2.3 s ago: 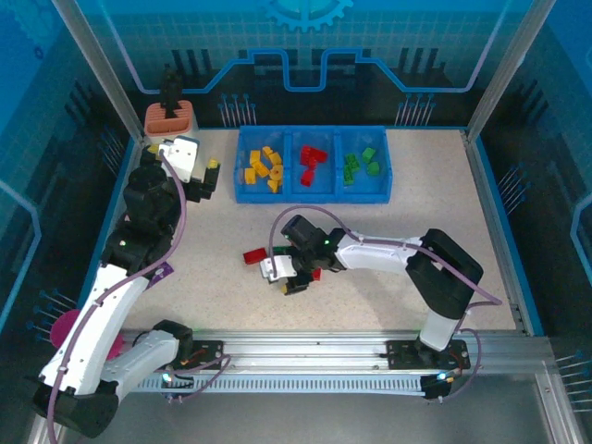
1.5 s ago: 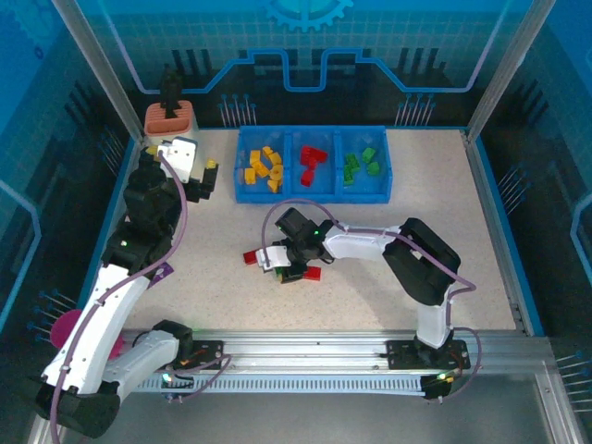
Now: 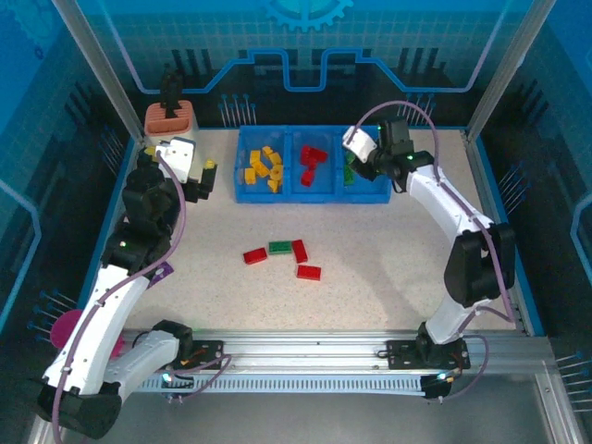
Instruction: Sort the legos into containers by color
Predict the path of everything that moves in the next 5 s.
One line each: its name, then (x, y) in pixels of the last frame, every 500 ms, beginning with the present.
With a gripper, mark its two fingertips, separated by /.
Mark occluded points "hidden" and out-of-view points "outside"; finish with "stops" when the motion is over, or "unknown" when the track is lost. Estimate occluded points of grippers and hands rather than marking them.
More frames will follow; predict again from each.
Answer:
green lego brick: (356, 160) (360, 165) (364, 170) (366, 177) (367, 184) (368, 191) stops
green lego brick: (280, 247) (280, 247) (280, 247) (280, 247) (280, 247) (280, 247) (280, 248) (282, 244) (304, 206) (359, 153) (359, 161)
robot's left gripper: (161, 149)/(204, 160) (162, 149)/(205, 159) (163, 149)/(205, 160) (161, 149)/(204, 159) (161, 148)/(204, 159) (161, 148)/(205, 159) (159, 149)/(202, 159) (157, 149)/(200, 159) (160, 149)/(203, 160) (199, 187)/(230, 206) (229, 227)/(252, 251)
robot's right gripper: (353, 163)/(358, 155) (354, 158)/(359, 152) (356, 160)/(364, 152) (354, 153)/(364, 141) (301, 212)/(303, 187) (285, 243)/(283, 220) (279, 258)/(275, 234) (279, 256)/(278, 249) (301, 201)/(303, 193) (357, 154)/(363, 148) (358, 159)/(364, 154)

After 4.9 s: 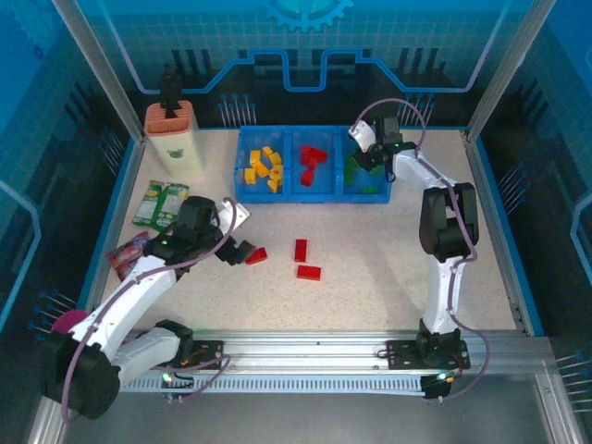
green lego brick: (359, 161) (358, 163) (360, 166) (362, 169) stops
red lego brick: (255, 255) (255, 255) (260, 243) (267, 227) (272, 215) hidden hidden hidden (319, 179) stops
robot's left gripper: (225, 219)/(249, 243) (236, 241)/(256, 266) (242, 246)/(258, 267) (254, 254)/(259, 261) (275, 193)/(282, 200) (311, 149)/(318, 155) (311, 160)/(318, 165) (315, 174)/(323, 180) (311, 163)/(327, 174) (288, 112)/(312, 128) (209, 132)/(243, 145)
robot's right gripper: (359, 156)/(364, 151) (353, 165)/(367, 153) (349, 159)/(366, 144) (348, 166)/(369, 147) (351, 196)/(374, 175) (341, 243)/(358, 217) (336, 266)/(349, 238) (331, 270)/(343, 243) (321, 282)/(327, 252) (309, 290)/(311, 262) (311, 284)/(311, 269)

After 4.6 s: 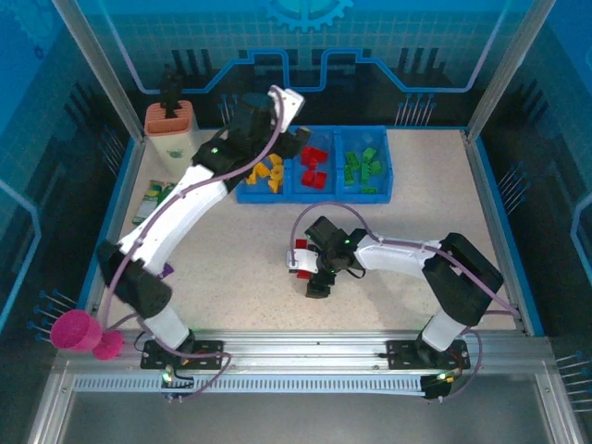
red lego brick: (309, 272) (309, 275) (314, 241) (312, 185) (310, 172) (313, 175) (323, 178) stops
red lego brick: (301, 251) (301, 251) (301, 251) (301, 251) (301, 251) (301, 251) (301, 251) (301, 251) (301, 251) (304, 250) (320, 243)
robot's left gripper: (276, 114)/(302, 130) (195, 135)/(231, 147) (174, 176)/(210, 186) (177, 184)/(213, 196) (175, 184)/(211, 196) (177, 182)/(213, 195) (174, 182)/(212, 194) (177, 185)/(214, 197) (170, 188)/(210, 200) (171, 189)/(211, 201) (180, 188)/(218, 201)
robot's right gripper: (308, 290)/(309, 263) (310, 282)/(310, 272) (316, 257)/(317, 250) (313, 171)/(316, 165) (308, 172)/(311, 166) (308, 178)/(314, 166) (302, 182)/(315, 165) (307, 252)/(328, 248) (292, 253)/(313, 253) (302, 252)/(310, 251) (330, 219)/(338, 217)

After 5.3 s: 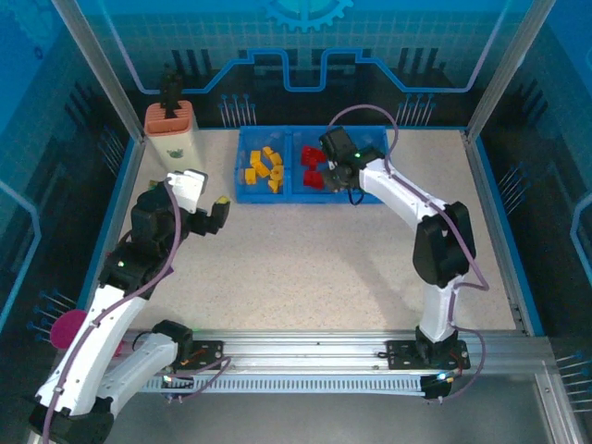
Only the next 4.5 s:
robot's left gripper: (183, 184)/(221, 198) (184, 178)/(222, 191) (186, 176)/(224, 188) (185, 172)/(223, 175) (177, 209)/(209, 205) (189, 214)/(219, 212) (192, 205)/(223, 205) stops
robot's right gripper: (334, 182)/(342, 180) (320, 159)/(327, 156) (311, 161)/(322, 157) (312, 156)/(324, 150) (321, 159)/(350, 145) (363, 192)/(395, 182) (383, 218)/(414, 212) (377, 216)/(407, 209) (378, 209)/(408, 203) (378, 209)/(408, 203)

